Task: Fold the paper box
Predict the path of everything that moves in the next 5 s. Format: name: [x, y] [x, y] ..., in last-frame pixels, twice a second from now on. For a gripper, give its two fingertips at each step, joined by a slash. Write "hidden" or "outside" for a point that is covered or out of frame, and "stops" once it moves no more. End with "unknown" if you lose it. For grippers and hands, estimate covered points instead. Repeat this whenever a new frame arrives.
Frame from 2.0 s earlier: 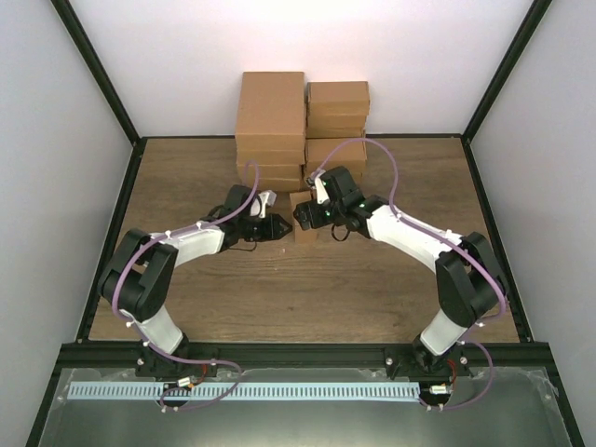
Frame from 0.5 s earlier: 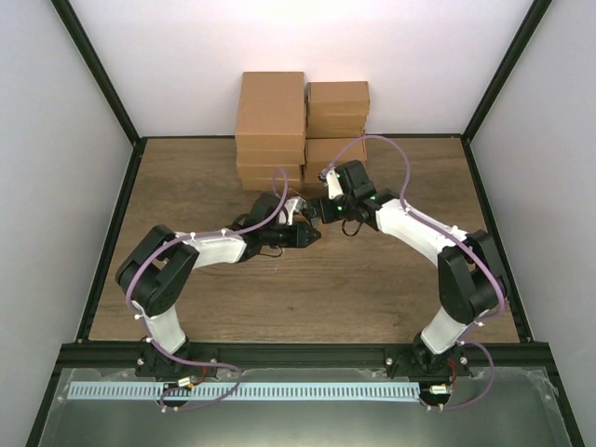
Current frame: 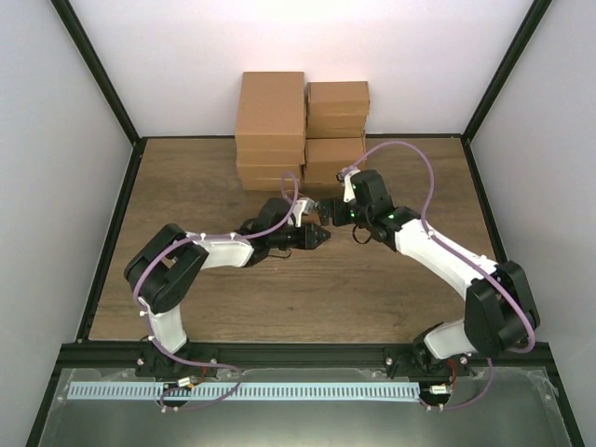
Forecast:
robot's left gripper: [323, 233]/[330, 234] [293, 214]/[306, 217] [251, 192]/[282, 199] [236, 197]/[266, 202] [246, 193]/[271, 203] [259, 189]/[280, 200] [263, 189]/[281, 200] [270, 181]/[285, 191] [277, 178]/[291, 188] [284, 181]/[292, 187] [292, 186]/[292, 186]
robot's right gripper: [316, 205]/[347, 200] [322, 208]/[352, 202] [330, 219]/[355, 212] [331, 220]/[352, 213] [331, 222]/[349, 215] [328, 212]/[343, 206] [330, 209]/[335, 207] [331, 206]/[333, 205] stops

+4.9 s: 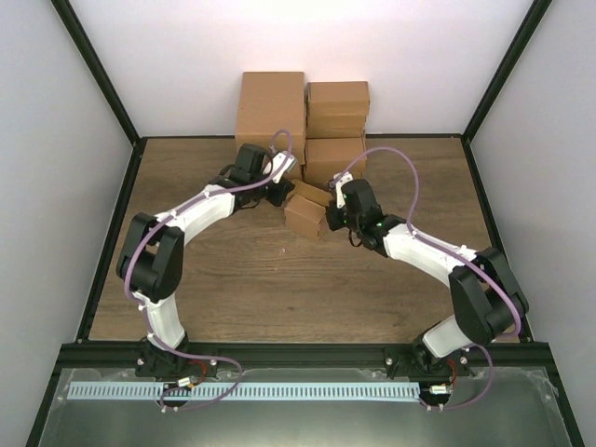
robot's left gripper: [292, 186]/[292, 186] [289, 190]/[290, 191] [289, 195]/[289, 195] [289, 200]/[290, 200] [289, 202]/[289, 201] [288, 202]/[288, 202] [287, 203]/[288, 202] [287, 205]/[287, 205] stops

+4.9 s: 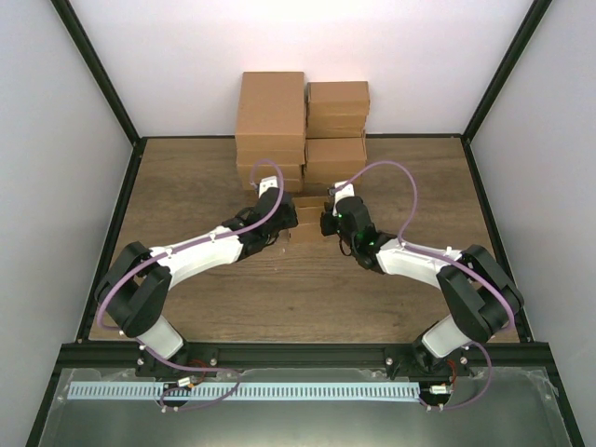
robot's left gripper: [287, 207]/[288, 207] [288, 209]/[289, 209] [288, 213]/[289, 213] [289, 216]/[289, 216] [289, 220]/[290, 220] [290, 221]/[291, 221] [294, 225]/[300, 224] [286, 229]/[305, 228] [276, 221]/[298, 219] [286, 212]/[299, 209] [293, 216]/[303, 214]
robot's right gripper: [325, 206]/[326, 206] [325, 207]/[326, 207] [325, 209]/[326, 209] [325, 210]/[325, 210] [325, 211]/[325, 211] [319, 224]/[330, 222] [320, 227]/[338, 224] [316, 224]/[344, 220] [325, 205]/[349, 204] [326, 203]/[337, 205] [327, 211]/[334, 213]

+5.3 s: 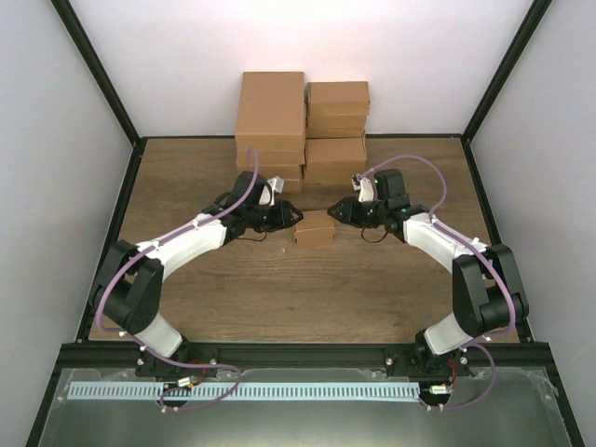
robot's left gripper: [294, 218]/[302, 216] [294, 221]/[302, 218] [288, 217]/[300, 214] [301, 203]/[302, 203] [304, 225]/[304, 225] [301, 220]/[301, 220] [301, 222]/[301, 222] [298, 223]/[298, 222] [283, 221]/[299, 221] [277, 212]/[303, 227] [293, 202]/[314, 224]
robot's right gripper: [328, 212]/[334, 213] [329, 217]/[334, 218] [328, 215]/[339, 217] [323, 206]/[323, 206] [318, 222]/[318, 222] [319, 215]/[319, 215] [322, 215]/[322, 215] [324, 215]/[324, 215] [328, 211]/[329, 212] [330, 207]/[350, 208] [337, 208]/[359, 207]

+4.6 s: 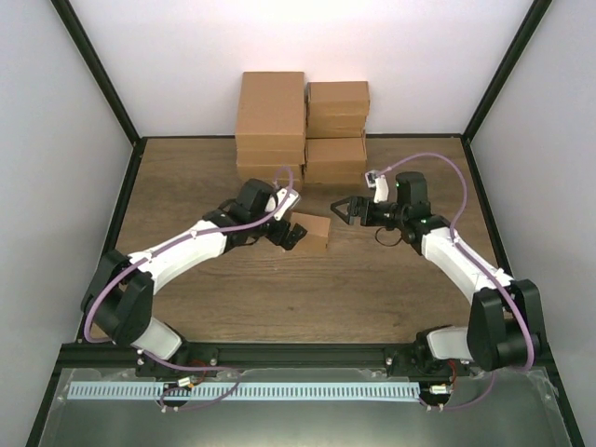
small brown cardboard box: [309, 232] [309, 233] [312, 234] [317, 237] [320, 240] [320, 241] [319, 237] [314, 235] [311, 220] stops
robot's left gripper: [281, 213]/[305, 232] [295, 208]/[315, 230] [297, 209]/[314, 232] [306, 219]/[321, 246] [307, 214]/[318, 245] [308, 223]/[315, 247] [306, 224]/[313, 244] [296, 225]/[305, 247] [295, 212]/[305, 233] [299, 213]/[308, 235] [300, 216]/[309, 237]
robot's right gripper: [332, 207]/[352, 207] [337, 208]/[359, 207] [337, 210]/[360, 209] [338, 214]/[361, 213] [342, 212]/[364, 210] [342, 212]/[364, 210] [344, 216]/[367, 217] [351, 198]/[373, 215] [340, 205]/[356, 232] [320, 210]/[333, 238] [321, 208]/[332, 234]

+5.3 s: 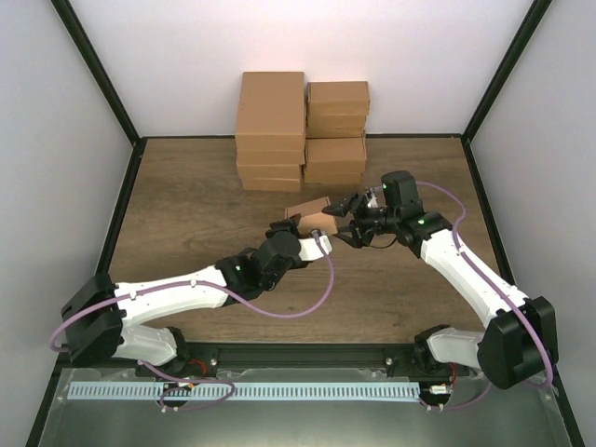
small brown cardboard box: [311, 218] [324, 199] [340, 167] [341, 147] [335, 137] [335, 133] [337, 136] stops
robot's left gripper: [299, 216]/[309, 239] [290, 211]/[312, 246] [272, 215]/[301, 250] [263, 214]/[294, 245] [255, 210]/[288, 238] [250, 207]/[282, 233] [228, 200]/[264, 218] [189, 209]/[225, 209] [167, 206]/[202, 201] [158, 206]/[193, 201] [162, 205]/[196, 201]
robot's right gripper: [323, 210]/[332, 231] [331, 200]/[339, 218] [352, 166]/[361, 179] [353, 150]/[362, 160] [345, 141]/[353, 150] [342, 129]/[358, 144] [355, 128]/[380, 139] [373, 180]/[402, 182] [381, 208]/[414, 203] [387, 195]/[420, 188] [387, 195]/[420, 188]

